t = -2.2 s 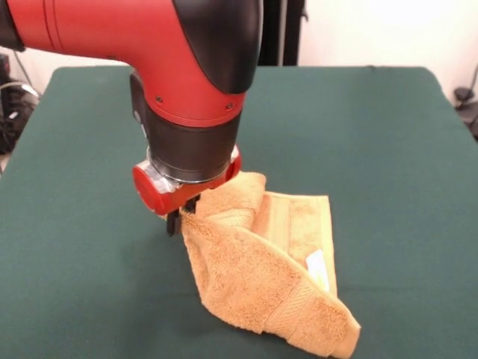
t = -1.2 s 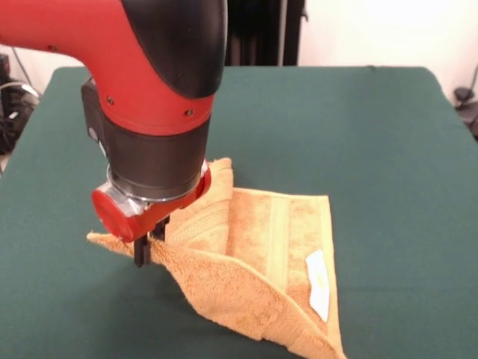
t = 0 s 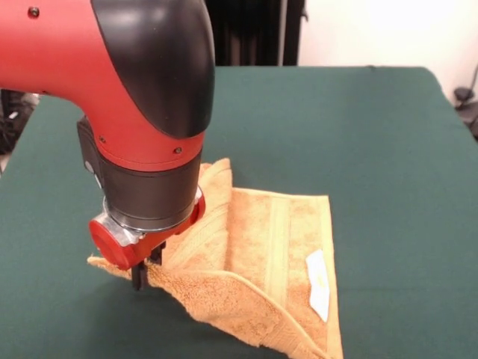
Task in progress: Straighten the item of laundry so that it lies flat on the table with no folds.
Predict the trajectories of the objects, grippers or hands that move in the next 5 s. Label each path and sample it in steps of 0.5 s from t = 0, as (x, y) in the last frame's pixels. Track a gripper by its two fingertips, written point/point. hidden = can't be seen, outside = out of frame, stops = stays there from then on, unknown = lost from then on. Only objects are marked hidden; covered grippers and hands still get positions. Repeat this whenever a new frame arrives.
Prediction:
orange towel: (237, 262) (232, 261) (230, 261) (228, 262) (225, 262) (215, 262) (210, 260) (209, 260) (203, 269) (198, 278) (198, 278)
gripper: (152, 278)/(152, 278) (144, 276)/(144, 276) (141, 273)/(141, 273) (139, 282)/(139, 282) (139, 288)/(139, 288) (136, 289)/(136, 289) (137, 290)/(137, 290) (133, 290)/(133, 290) (135, 290)/(130, 294) (136, 282)/(100, 308) (128, 283)/(91, 309)

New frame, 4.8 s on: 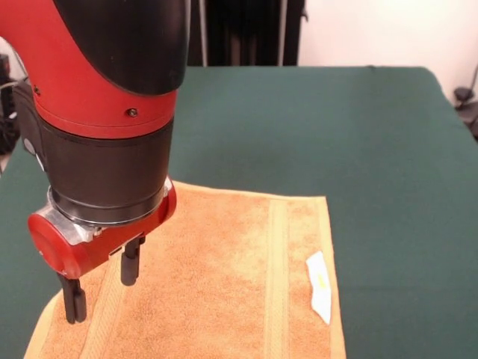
gripper: (128, 282)/(90, 309) (134, 278)/(97, 305) (172, 255)/(141, 281) (177, 251)/(147, 276) (181, 244)/(151, 268) (195, 251)/(160, 270) (202, 259)/(167, 275) (205, 272)/(170, 287) (206, 279)/(174, 294) (211, 275)/(179, 290) (192, 261)/(156, 276)

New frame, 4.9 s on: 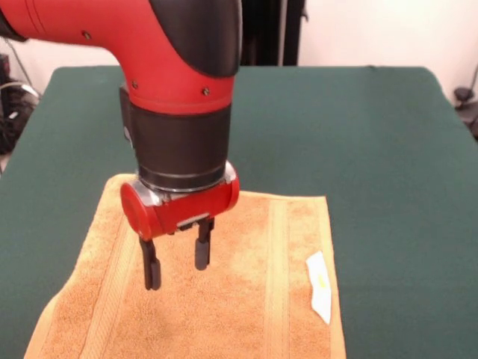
gripper: (200, 268)/(165, 282) (171, 239)/(131, 252) (155, 214)/(117, 225) (148, 208)/(113, 218) (148, 210)/(114, 220) (154, 218)/(122, 228) (161, 226)/(130, 237) (169, 230)/(139, 241) (174, 237)/(145, 248) (174, 243)/(146, 254) (174, 244)/(145, 255)

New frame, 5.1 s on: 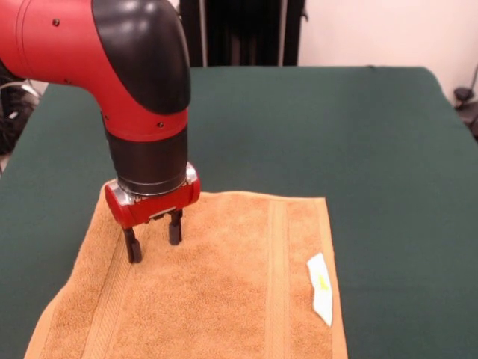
orange towel: (198, 282) (198, 282) (198, 282) (198, 282) (198, 282) (198, 282) (198, 282) (198, 282) (199, 282) (206, 285) (215, 289)
gripper: (174, 244)/(145, 256) (174, 244)/(145, 256) (174, 245)/(145, 256) (174, 245)/(145, 256) (174, 245)/(145, 255) (174, 244)/(145, 255) (174, 245)/(144, 254) (174, 245)/(144, 254) (176, 246)/(145, 254) (187, 256)/(155, 261) (206, 269)/(173, 273)

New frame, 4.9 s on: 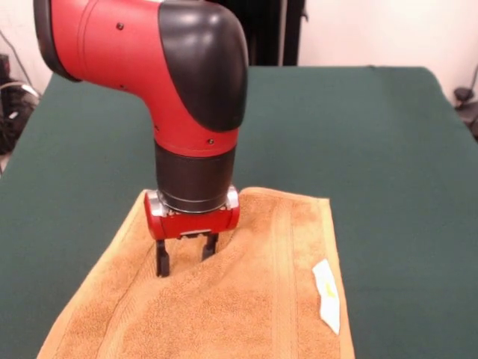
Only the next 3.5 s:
orange towel: (215, 289) (215, 289) (202, 286) (184, 283) stops
gripper: (203, 268)/(171, 272) (205, 270)/(172, 274) (175, 255)/(142, 259) (137, 242)/(105, 245) (142, 242)/(125, 244) (144, 244)/(144, 244) (143, 244)/(143, 244) (160, 226)/(160, 226)

